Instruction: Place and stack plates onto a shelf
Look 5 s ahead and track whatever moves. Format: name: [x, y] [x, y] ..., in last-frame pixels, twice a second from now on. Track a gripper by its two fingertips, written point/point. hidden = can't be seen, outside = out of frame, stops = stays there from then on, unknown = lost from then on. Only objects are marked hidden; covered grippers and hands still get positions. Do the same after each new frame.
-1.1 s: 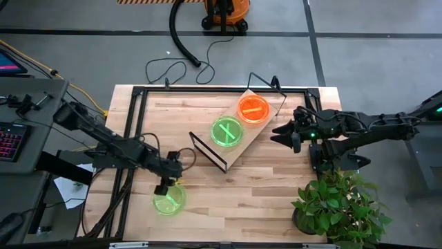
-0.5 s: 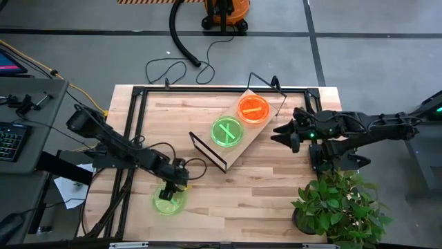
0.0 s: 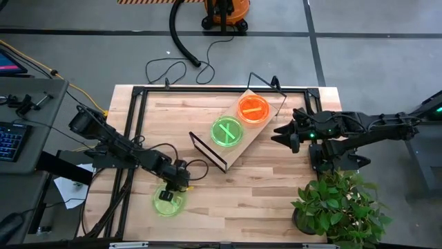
translucent green plate: [169, 200] [175, 203] [183, 189] [225, 115] [231, 122] [228, 127] [227, 130] stops
robot's left gripper: [180, 187]/[179, 190] [179, 186]/[179, 186] [181, 169]/[181, 169] [212, 103]/[212, 103] [222, 108]/[222, 108] [220, 113]/[220, 113] [220, 113]/[220, 114] [219, 107]/[222, 111] [219, 85]/[220, 89] [191, 110]/[191, 110] [179, 130]/[179, 130]
robot's right gripper: [271, 138]/[274, 132] [272, 138]/[275, 132] [272, 139]/[275, 132] [272, 139]/[275, 132] [272, 135]/[275, 129] [272, 132]/[276, 126] [272, 132]/[276, 125] [272, 132]/[276, 125] [277, 128]/[280, 122] stops

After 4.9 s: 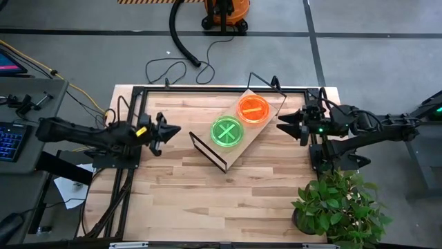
robot's left gripper: [181, 127]/[181, 127] [174, 135]/[174, 135] stops
robot's right gripper: [277, 125]/[278, 119] [277, 125]/[278, 118] [293, 128]/[292, 123] [297, 132]/[297, 132] [282, 145]/[282, 145] [278, 138]/[278, 138] [276, 148]/[276, 148] stops

